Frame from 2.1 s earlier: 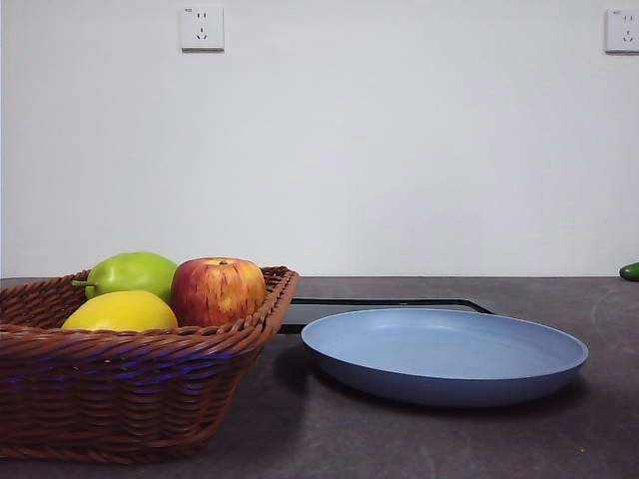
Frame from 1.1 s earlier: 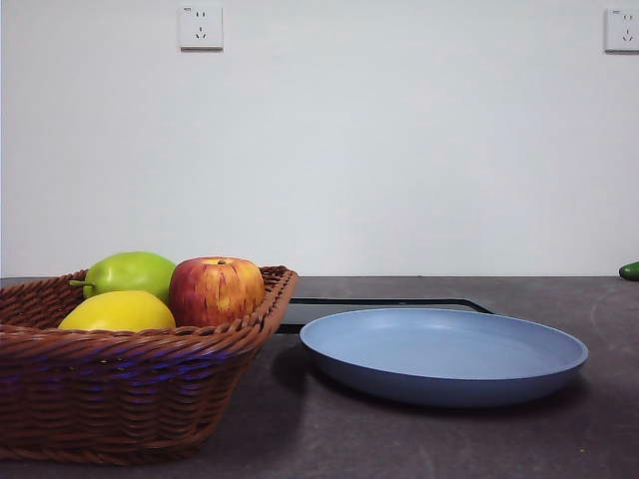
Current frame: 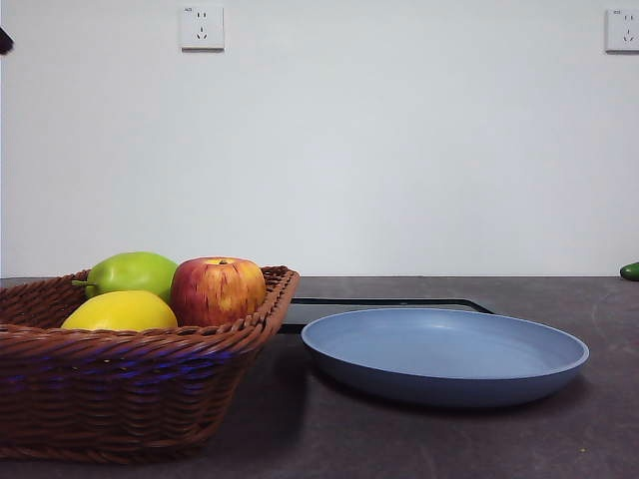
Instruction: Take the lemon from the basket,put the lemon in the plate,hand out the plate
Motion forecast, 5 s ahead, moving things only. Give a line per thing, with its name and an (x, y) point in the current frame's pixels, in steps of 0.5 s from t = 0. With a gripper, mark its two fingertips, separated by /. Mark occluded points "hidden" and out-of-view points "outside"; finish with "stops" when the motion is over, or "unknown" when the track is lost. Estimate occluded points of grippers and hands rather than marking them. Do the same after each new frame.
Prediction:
blue plate: (444, 357) (444, 357) (447, 358) (458, 298) (476, 200) (484, 178) (484, 178) (459, 174) (408, 159) (368, 160) (376, 208)
yellow lemon: (120, 331) (120, 331) (120, 331) (120, 331) (120, 331) (120, 331) (113, 330) (209, 214) (332, 78) (335, 113) (354, 170)
left gripper: (5, 52)/(12, 44) (21, 60)/(31, 52) (35, 45)/(45, 37) (24, 62)/(34, 54) (44, 183)/(95, 167) (68, 305)/(160, 296) (67, 343)/(162, 346) (167, 232)/(259, 219) (290, 101)/(386, 75) (291, 116)/(390, 97) (304, 103)/(369, 77)
right gripper: outside (588, 228)/(614, 239) (545, 337)/(581, 352) (564, 290)/(577, 295) (583, 190)/(595, 196) (592, 167)/(604, 173) (592, 167)/(604, 173) (571, 162)/(583, 168) (534, 145)/(548, 151) (508, 142)/(523, 150) (497, 191)/(510, 198)

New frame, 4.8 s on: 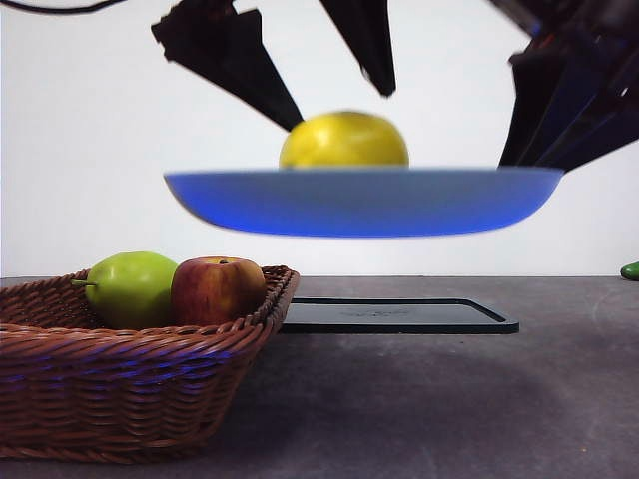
blue plate: (363, 202) (397, 220) (400, 286) (402, 303) stops
yellow lemon: (344, 156) (371, 194) (365, 267) (371, 284) (379, 286) stops
left gripper: (299, 130)/(388, 95) (312, 56)/(336, 45) (332, 30)/(341, 24) (328, 29)/(337, 23) (336, 21)/(345, 14) (260, 58)/(269, 53) (131, 38)/(140, 30) (17, 63)/(26, 53) (18, 47)/(26, 37) outside outside
right gripper: (499, 181)/(514, 188) (493, 209)/(502, 215) (479, 279)/(487, 285) (468, 291)/(496, 304) (515, 152)/(532, 159) outside outside (591, 145)/(597, 153) (600, 135)/(606, 145) stops

